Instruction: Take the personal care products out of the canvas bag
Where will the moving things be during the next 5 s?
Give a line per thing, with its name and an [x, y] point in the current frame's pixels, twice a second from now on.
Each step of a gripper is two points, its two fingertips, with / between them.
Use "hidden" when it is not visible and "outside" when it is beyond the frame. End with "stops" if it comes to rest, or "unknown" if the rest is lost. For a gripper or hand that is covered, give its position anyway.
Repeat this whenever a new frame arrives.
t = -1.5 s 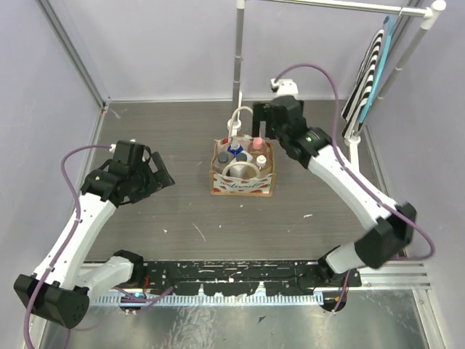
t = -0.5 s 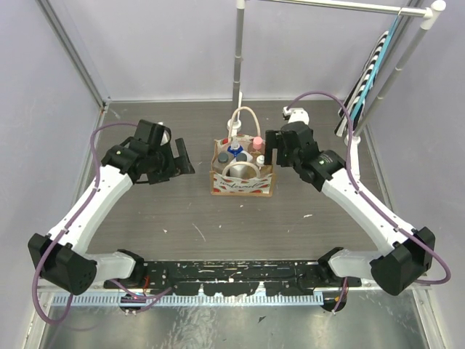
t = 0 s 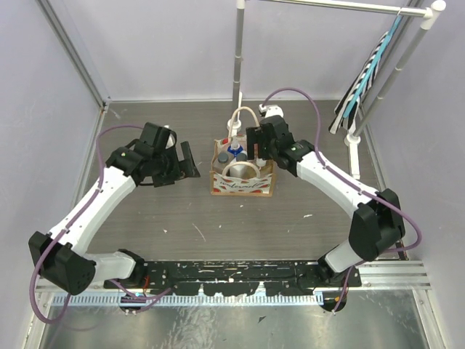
peach bottle with pink cap: [256, 154] [256, 154] [256, 154] [256, 154] [256, 154] [256, 154] [256, 154] [258, 154] [260, 153] [264, 147] [282, 150]
robot's left gripper: [175, 182]/[198, 175] [176, 187]/[201, 181] [169, 190]/[194, 185] [166, 189]/[192, 182] [189, 167]/[214, 164] [205, 153]/[226, 153] [209, 153]/[231, 153] [217, 154]/[235, 155] [227, 150]/[227, 150] [213, 153]/[230, 155] [224, 151]/[224, 151]
robot's right gripper: [250, 150]/[273, 148] [255, 136]/[260, 136] [254, 134]/[261, 133] [253, 138]/[262, 137] [257, 136]/[261, 136] [253, 142]/[265, 140] [254, 142]/[263, 140] [255, 144]/[264, 142] [259, 141]/[268, 139] [263, 127]/[273, 125] [285, 107]/[297, 107]

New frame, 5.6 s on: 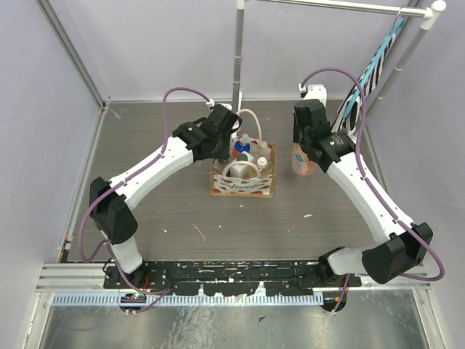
peach bottle with pink cap: [304, 156] [301, 164] [299, 165] stops
robot's left gripper: [219, 153]/[225, 154] [210, 158]/[229, 160] [218, 159]/[228, 160] [222, 156]/[222, 156] [212, 150]/[229, 153] [222, 148]/[240, 151] [227, 146]/[244, 150] [232, 146]/[239, 148] [224, 150]/[230, 152] [219, 144]/[226, 146] [219, 153]/[230, 156]
robot's right gripper: [302, 130]/[312, 130] [300, 141]/[310, 142] [299, 144]/[308, 145] [291, 141]/[313, 143] [289, 138]/[314, 140] stops

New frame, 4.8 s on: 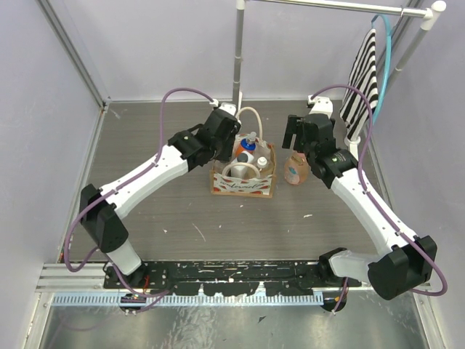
clear square bottle with dark cap: [222, 167] [222, 167] [222, 167] [222, 167] [221, 160] [214, 150] [193, 146] [176, 159] [176, 178] [178, 183] [177, 183]
white bottle with dark cap: [240, 168] [240, 168] [240, 168] [240, 168] [240, 168] [240, 168] [240, 168] [240, 168] [240, 168] [240, 165] [241, 158]
robot's left gripper: [217, 149]/[229, 152] [220, 155]/[229, 158] [219, 156]/[231, 159] [219, 157]/[227, 159] [217, 148]/[226, 150] [211, 130]/[220, 133] [189, 120]/[199, 122] [170, 134]/[180, 135] [170, 159]/[179, 160] [172, 167]/[181, 167] [164, 159]/[183, 158]
robot's right gripper: [289, 135]/[314, 137] [289, 135]/[314, 137] [290, 135]/[314, 138] [290, 135]/[314, 138] [290, 135]/[314, 138] [287, 136]/[312, 138] [259, 134]/[283, 131] [248, 152]/[270, 148] [236, 163]/[259, 153] [228, 170]/[247, 157] [230, 169]/[246, 157]

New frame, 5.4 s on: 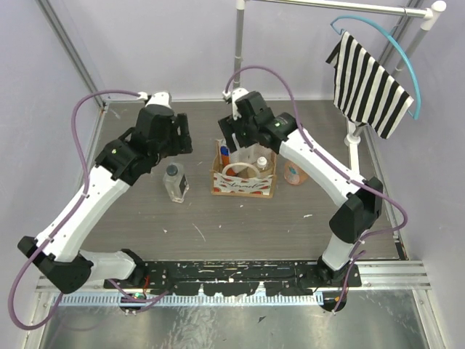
white bottle with dark cap: [242, 153] [284, 114] [293, 130] [290, 141] [287, 148] [287, 149] [287, 149] [287, 149] [287, 149] hidden [287, 149]
orange pump bottle with blue top: [227, 159] [230, 161] [230, 161] [230, 161] [230, 161] [230, 162] [231, 162] [231, 162] [228, 156] [213, 124] [190, 134]
robot's left gripper: [168, 141]/[191, 139] [207, 136]/[228, 138] [224, 146]/[241, 149] [230, 149]/[245, 152] [224, 151]/[241, 156] [218, 154]/[236, 160] [220, 157]/[238, 163] [225, 153]/[239, 158] [221, 152]/[236, 157] [203, 108]/[221, 111] [180, 121]/[198, 123]
robot's right gripper: [230, 143]/[250, 133] [278, 97]/[302, 97] [286, 114]/[309, 115] [283, 131]/[305, 132] [281, 135]/[302, 136] [279, 137]/[300, 138] [279, 137]/[299, 138] [278, 137]/[299, 138] [273, 123]/[300, 124] [249, 154]/[273, 150] [247, 167]/[271, 162]

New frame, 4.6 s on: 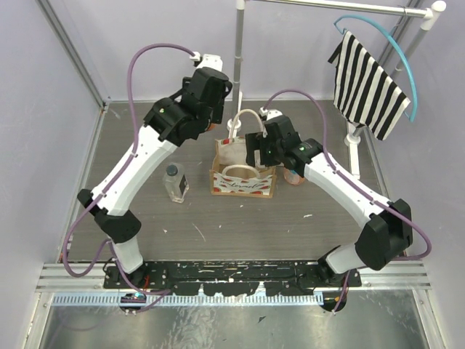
watermelon print canvas bag: [243, 166] [243, 166] [243, 166] [243, 166] [244, 166] [251, 171] [251, 171] [251, 171] [251, 171] [255, 171] [251, 179]
orange pump bottle with blue top: [209, 115] [184, 139] [182, 145] [180, 151] [179, 157] [178, 164] [178, 164] [176, 165] [174, 169] stops
pale amber bottle with white cap: [259, 171] [259, 171] [258, 171] [257, 172] [257, 173] [263, 179] [267, 180] [268, 179] [268, 178] [270, 162] [267, 167]
robot's left gripper: [195, 105]/[214, 108] [176, 127]/[193, 129] [171, 145]/[187, 146] [168, 153]/[184, 154] [168, 155]/[184, 155] [168, 164]/[183, 163] [165, 166]/[188, 164] [161, 165]/[185, 161] [154, 155]/[180, 149] stops
robot's right gripper: [248, 161]/[272, 157] [247, 168]/[272, 162] [245, 168]/[269, 161] [238, 166]/[262, 158] [245, 172]/[269, 165] [253, 178]/[277, 170] [256, 171]/[281, 163] [260, 170]/[276, 165] [261, 168]/[270, 165] [260, 148]/[270, 145] [256, 148]/[265, 145]

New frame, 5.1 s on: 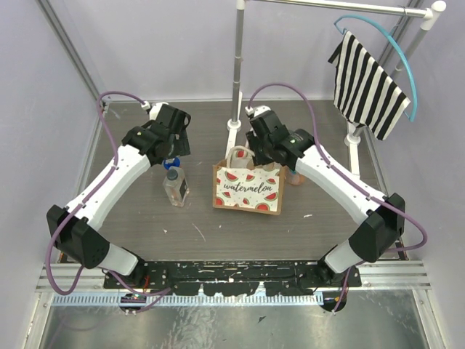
watermelon print canvas bag: [248, 182] [251, 185] [253, 187] [253, 187] [253, 187] [253, 187] [251, 183] [246, 176] stops
pale amber bottle with white cap: [265, 171] [260, 182] [257, 186] [257, 186] [257, 186] [253, 175] [238, 148] [218, 135] [210, 141] [209, 157] [202, 162]
robot's right gripper: [255, 158]/[264, 155] [252, 173]/[263, 169] [243, 170]/[267, 159] [241, 176]/[263, 166] [249, 178]/[264, 172] [255, 174]/[264, 170] [235, 122]/[244, 119] [211, 116]/[219, 113] [202, 116]/[211, 112] [208, 148]/[215, 144] [196, 151]/[204, 147]

